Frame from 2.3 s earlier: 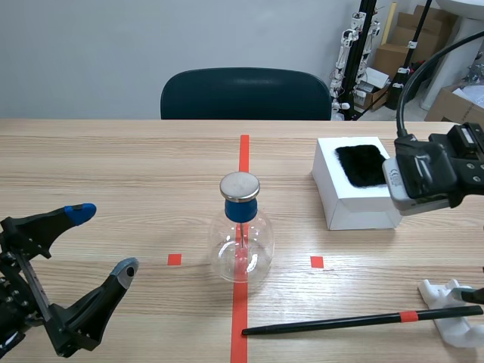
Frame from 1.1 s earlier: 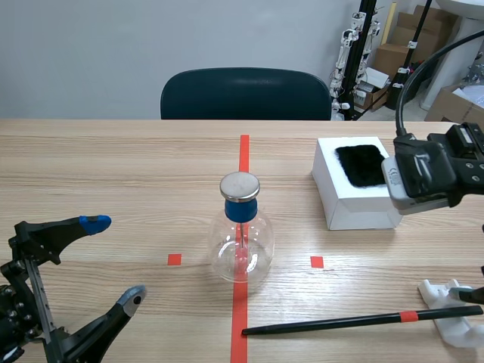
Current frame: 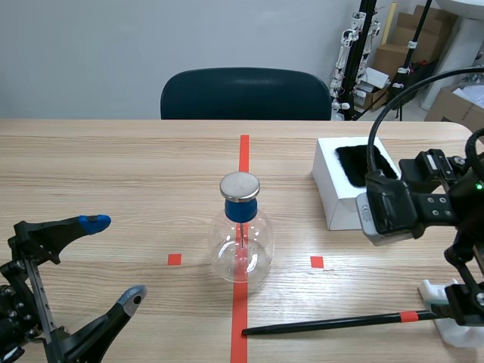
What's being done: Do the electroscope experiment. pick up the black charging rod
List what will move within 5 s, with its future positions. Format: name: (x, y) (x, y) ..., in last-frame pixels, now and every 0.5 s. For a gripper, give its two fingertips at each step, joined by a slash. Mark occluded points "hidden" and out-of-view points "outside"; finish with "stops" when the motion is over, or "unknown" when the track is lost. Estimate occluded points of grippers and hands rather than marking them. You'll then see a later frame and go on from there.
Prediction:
robot's right gripper: (426, 306)/(401, 227) (425, 294)/(402, 218) (437, 340)/(403, 257) (438, 344)/(399, 265) outside/(394, 288) (425, 361)/(391, 285) outside/(387, 293) outside/(387, 295) outside/(386, 292) (407, 352)/(390, 305) (404, 345)/(391, 309)

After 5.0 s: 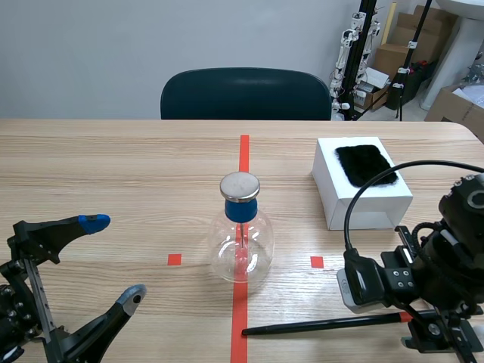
black charging rod with red band: (362, 321) (362, 320) (362, 319) (364, 318) (365, 316) (370, 315) (381, 290) (390, 256) (398, 261) (403, 267) (395, 272)
robot's right gripper: (404, 345)/(391, 309) (407, 338)/(394, 303) (404, 328)/(398, 312) (403, 324)/(400, 316) (403, 325)/(400, 316) (413, 321)/(409, 312) (420, 289)/(416, 280) (441, 252)/(439, 243) (454, 268)/(453, 257) (471, 265)/(471, 253) (468, 263)/(472, 250)

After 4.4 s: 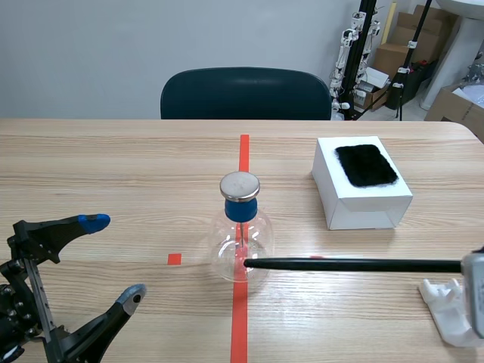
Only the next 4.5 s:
black charging rod with red band: (405, 265) (397, 271) (392, 274) stops
robot's right gripper: (470, 271)/(469, 258) (467, 260)/(470, 248) (471, 272)/(475, 259) stops

